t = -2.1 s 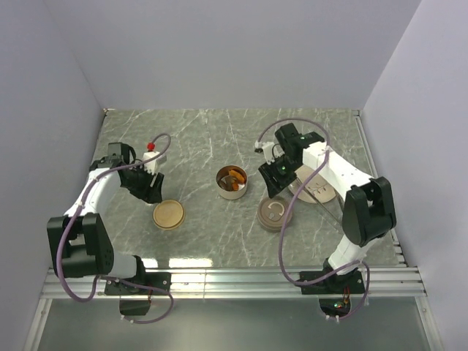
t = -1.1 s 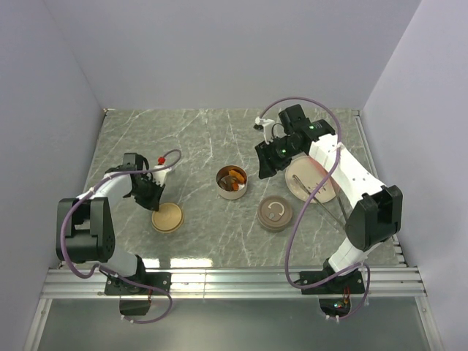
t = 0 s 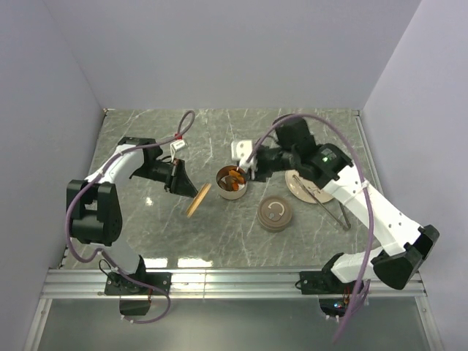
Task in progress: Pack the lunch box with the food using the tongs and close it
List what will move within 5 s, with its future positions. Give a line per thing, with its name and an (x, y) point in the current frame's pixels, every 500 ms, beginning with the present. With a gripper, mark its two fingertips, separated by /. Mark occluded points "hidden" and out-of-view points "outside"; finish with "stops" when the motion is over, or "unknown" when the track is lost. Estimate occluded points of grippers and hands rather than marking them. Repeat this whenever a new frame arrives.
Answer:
tan round lid: (198, 200) (205, 210) (204, 211) (204, 211) (204, 212) (203, 212) (201, 212) (209, 200) (220, 187) (230, 177) (233, 175)
robot's left gripper: (200, 196)/(200, 196) (208, 205)/(208, 205) (208, 205)/(208, 205) (208, 206)/(208, 206) (209, 206)/(208, 206) (209, 206)/(209, 206) (209, 207)/(209, 207) (195, 182)/(193, 185) (169, 148)/(177, 153) (168, 135)/(183, 145) (177, 142)/(191, 151)
robot's right gripper: (238, 174)/(238, 159) (225, 194)/(219, 179) (219, 210)/(215, 201) (217, 201)/(215, 193) (214, 201)/(212, 194) (210, 197)/(210, 196) (209, 197)/(209, 197) (216, 185)/(216, 185) (236, 166)/(236, 166) (245, 171)/(245, 171) (248, 171)/(248, 171)

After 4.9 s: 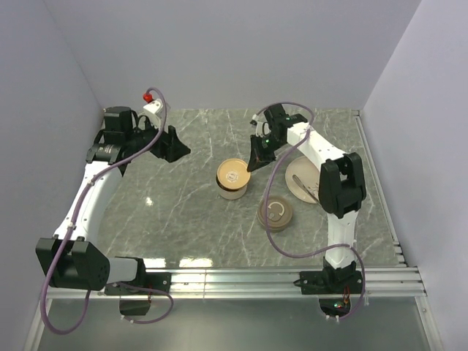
robot's left gripper: (176, 141)/(190, 150) (178, 144)/(192, 152) (179, 145)/(193, 153) (180, 146)/(194, 153) stops
robot's right gripper: (248, 171)/(248, 171) (246, 172)/(246, 172) (246, 173)/(246, 173) (243, 173)/(249, 174) (242, 171)/(248, 172) (238, 157)/(243, 156) (236, 159)/(241, 157) (233, 169)/(236, 167) (230, 173)/(234, 170) (227, 177)/(234, 171) (228, 182)/(236, 175)

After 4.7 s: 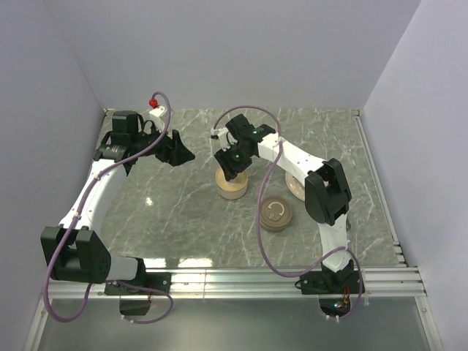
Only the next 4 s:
brown round lidded container: (275, 214) (275, 214) (275, 214) (275, 214) (273, 213) (268, 203) (264, 184) stops
robot's left gripper: (181, 148)/(195, 156) (182, 148)/(195, 154) (181, 148)/(194, 154) (180, 147)/(194, 154) (180, 147)/(193, 153) (179, 147)/(193, 153) (179, 147)/(193, 153) (171, 146)/(189, 150) (158, 145)/(180, 145)
robot's right gripper: (227, 180)/(235, 174) (229, 183)/(237, 176) (240, 179)/(249, 170) (283, 222)/(291, 210) (284, 233)/(294, 222) (276, 220)/(288, 212) (268, 200)/(280, 195) (270, 189)/(287, 180) (279, 172)/(300, 166)

